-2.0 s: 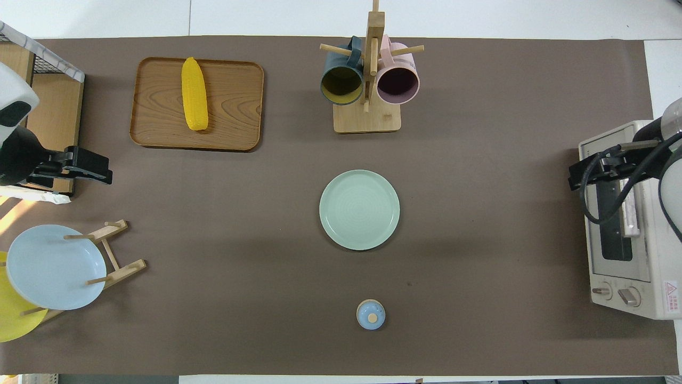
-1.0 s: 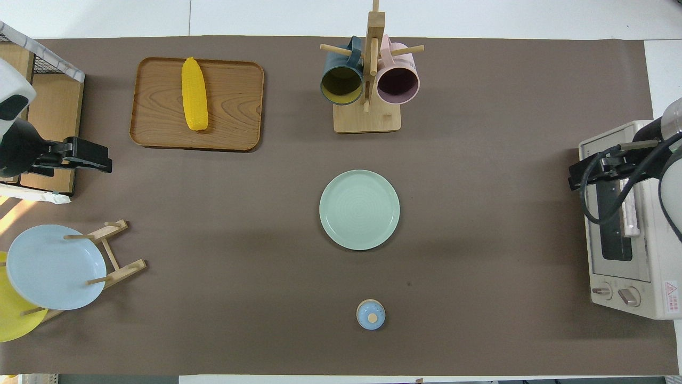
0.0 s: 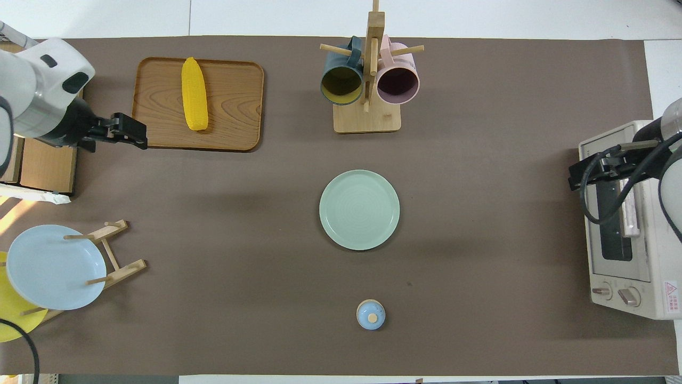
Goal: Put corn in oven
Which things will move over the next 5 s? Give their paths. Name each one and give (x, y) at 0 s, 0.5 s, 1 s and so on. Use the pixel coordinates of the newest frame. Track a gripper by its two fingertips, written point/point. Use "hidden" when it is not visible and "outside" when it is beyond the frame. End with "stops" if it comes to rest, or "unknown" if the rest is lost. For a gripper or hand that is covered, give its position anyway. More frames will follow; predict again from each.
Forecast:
yellow corn cob: (195, 94) (195, 94) (195, 94) (195, 94) (194, 94) (196, 86) (255, 121) (311, 167) (344, 196) (353, 207) (356, 209)
toaster oven door: (615, 203) (615, 203) (615, 203) (615, 203) (615, 203) (615, 203) (615, 203) (605, 204) (588, 205) (562, 207) (558, 208)
robot's left gripper: (164, 127)/(119, 130) (193, 104)/(153, 106) (199, 92)/(162, 94) (206, 99)/(171, 102) (204, 102)/(183, 103) (208, 92)/(186, 97) (267, 123)/(243, 132) (333, 175)/(310, 182) (362, 207)/(340, 212) (367, 212)/(346, 216) (372, 207)/(335, 215)
robot's right gripper: (630, 178)/(574, 184) (630, 178)/(574, 184) (630, 178)/(574, 184) (628, 174)/(572, 181) (631, 161)/(604, 163) (631, 173)/(631, 173) (626, 190)/(625, 190) (612, 192)/(612, 192) (556, 196)/(556, 196) (524, 199)/(524, 199) (511, 203)/(511, 203)

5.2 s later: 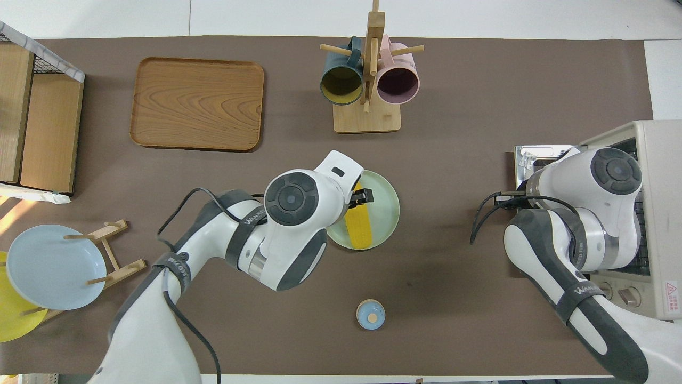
yellow corn cob: (357, 210) hidden hidden (357, 210) (362, 211) (386, 205) hidden hidden hidden hidden hidden
pale green plate: (359, 210) (359, 210) (359, 210) (359, 210) (364, 212) (384, 206) hidden hidden hidden hidden (623, 207)
robot's left gripper: (357, 195)/(320, 204) (265, 147)/(222, 156) (176, 132)/(130, 140) (124, 162)/(71, 166) (116, 179)/(61, 183) (109, 175)/(53, 176) stops
robot's right gripper: (506, 205)/(506, 205) (431, 200)/(431, 200) (338, 211)/(321, 211) (326, 216)/(305, 216) (329, 219)/(323, 220) (353, 208)/(352, 208) (458, 181)/(457, 182) (559, 196)/(557, 196) (581, 210)/(580, 210) (585, 215)/(583, 215) (587, 215)/(577, 216)

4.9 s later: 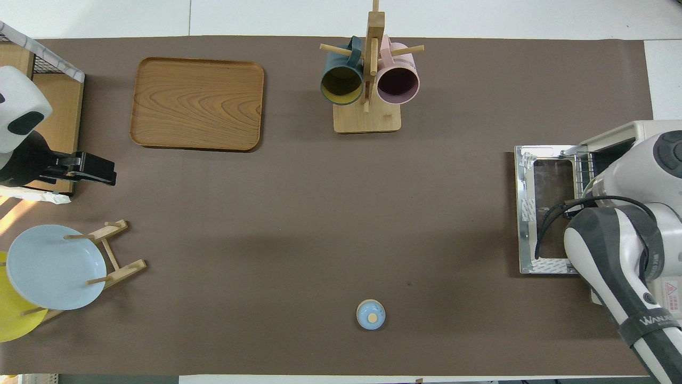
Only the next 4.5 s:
toaster oven door: (555, 209) (555, 209) (555, 209) (555, 209) (555, 209) (572, 206) (600, 204) (615, 203) stops
robot's right gripper: (588, 215)/(579, 216) (565, 202)/(554, 204) (507, 202)/(507, 202) (512, 205)/(512, 205) (514, 206)/(513, 206) (579, 194)/(579, 194) (619, 201)/(618, 201) (631, 196)/(628, 197) (622, 182)/(576, 191) (612, 182)/(558, 192)

